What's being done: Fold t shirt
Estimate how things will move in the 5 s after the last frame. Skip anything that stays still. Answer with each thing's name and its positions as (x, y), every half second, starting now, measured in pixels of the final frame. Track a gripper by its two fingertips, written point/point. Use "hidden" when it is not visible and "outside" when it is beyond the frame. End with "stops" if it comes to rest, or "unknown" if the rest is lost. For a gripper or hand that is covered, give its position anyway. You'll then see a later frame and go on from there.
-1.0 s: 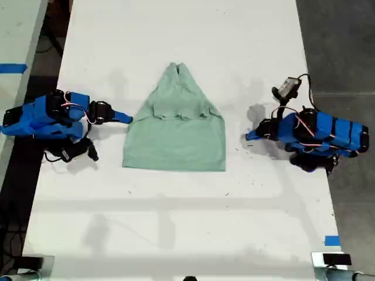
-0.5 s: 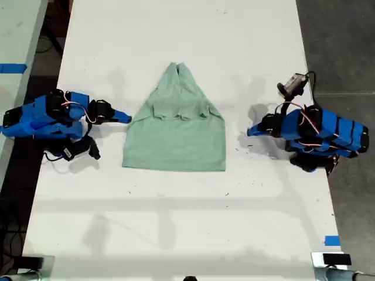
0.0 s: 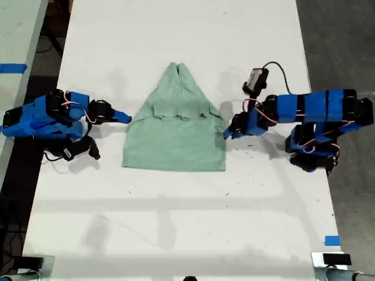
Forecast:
green t-shirt: (175, 127) (176, 127) (185, 130) (178, 128) stops
robot's left gripper: (131, 120)/(131, 120) (131, 120)/(131, 120) (131, 120)/(131, 120) (131, 120)/(131, 120) (131, 120)/(131, 120) (131, 120)/(131, 120) (131, 128)/(131, 128) (127, 108)/(130, 104) (124, 100)/(126, 95) stops
robot's right gripper: (229, 133)/(234, 134) (224, 140)/(226, 140) (225, 136)/(226, 136) (194, 133)/(194, 133) (187, 140)/(191, 140) (219, 129)/(219, 129) (245, 137)/(245, 137) stops

